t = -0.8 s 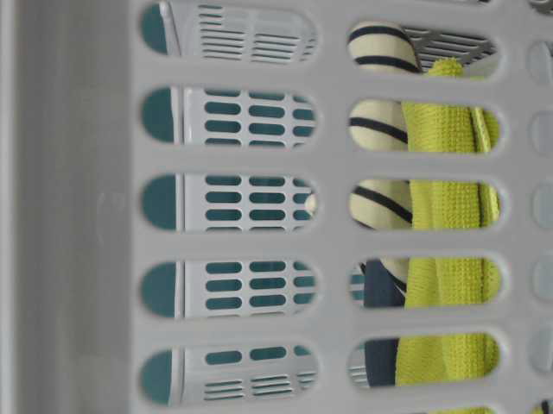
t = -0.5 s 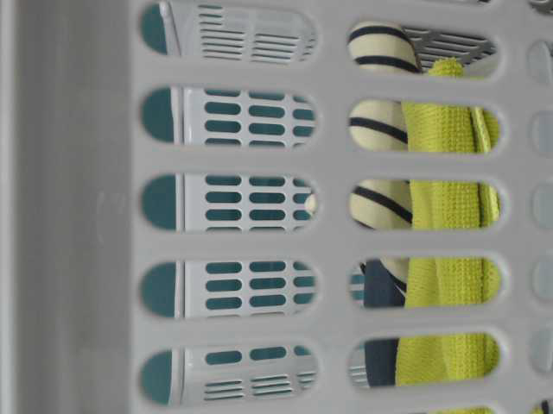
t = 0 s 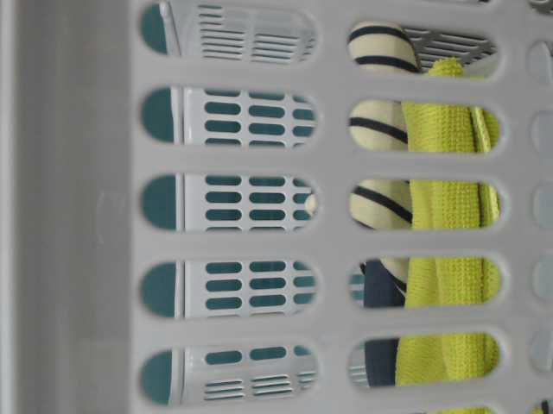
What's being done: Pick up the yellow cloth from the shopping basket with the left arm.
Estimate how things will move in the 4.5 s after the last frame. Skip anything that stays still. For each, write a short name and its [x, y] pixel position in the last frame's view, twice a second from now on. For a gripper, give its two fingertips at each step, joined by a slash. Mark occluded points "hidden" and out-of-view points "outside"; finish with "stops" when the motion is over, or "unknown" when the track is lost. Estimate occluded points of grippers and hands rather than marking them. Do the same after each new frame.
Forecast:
black robot gripper: outside outside [283, 231]/[259, 207] [507, 263]/[463, 229] [510, 235]/[493, 224] outside outside outside outside outside

